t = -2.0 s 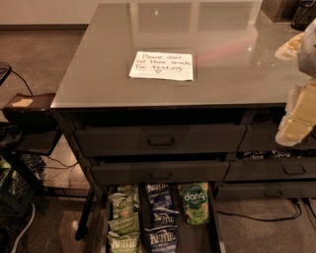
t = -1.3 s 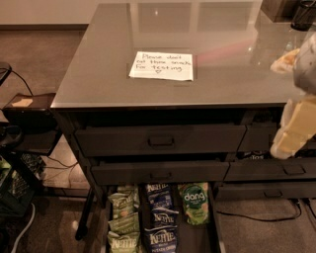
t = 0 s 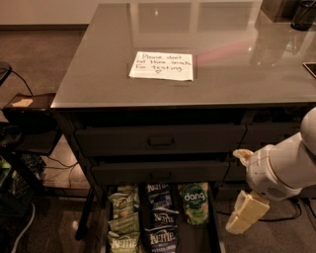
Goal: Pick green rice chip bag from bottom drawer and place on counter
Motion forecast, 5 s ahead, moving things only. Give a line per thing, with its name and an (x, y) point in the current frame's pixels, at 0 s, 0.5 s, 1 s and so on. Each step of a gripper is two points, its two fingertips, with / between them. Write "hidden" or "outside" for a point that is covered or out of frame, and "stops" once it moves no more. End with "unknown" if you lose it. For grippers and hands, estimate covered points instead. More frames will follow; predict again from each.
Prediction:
robot gripper: (234, 153)/(230, 230) (224, 164)/(220, 235) (213, 175)/(209, 238) (209, 181)/(205, 240) (207, 184)/(203, 241) (203, 188)/(198, 237) (201, 190)/(196, 236) (199, 189)/(195, 235) (197, 186)/(195, 230) (193, 183)/(194, 225) (195, 183)/(196, 223)

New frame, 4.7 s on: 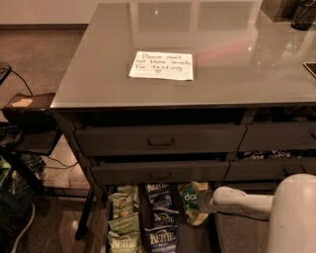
robot gripper: (192, 182)/(194, 224) (196, 183)/(197, 223) (200, 184)/(200, 222) (200, 185)/(199, 222) (199, 186)/(198, 222) (200, 191)/(198, 219) (198, 197)/(197, 216) (196, 203)/(196, 212) (196, 207)/(195, 212) (195, 209)/(195, 213) (194, 210)/(194, 215)

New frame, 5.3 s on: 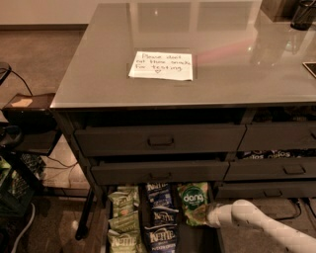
robot gripper: (193, 211)/(193, 217) (193, 202)/(195, 229) (196, 196)/(199, 239) (196, 199)/(199, 233) (197, 199)/(199, 231) (198, 198)/(200, 230) (198, 198)/(200, 229) (198, 199)/(200, 228) (198, 203)/(199, 226) (197, 204)/(198, 224) (196, 206)/(198, 225)

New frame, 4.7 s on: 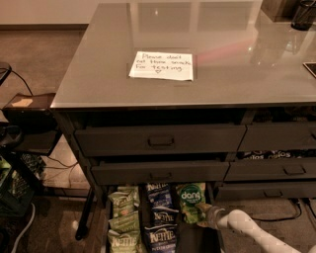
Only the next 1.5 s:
green rice chip bag: (192, 202) (192, 203) (194, 206) (197, 208)
robot gripper: (196, 205)/(197, 224) (196, 206)/(198, 225) (199, 212)/(200, 228) (202, 217)/(202, 231)

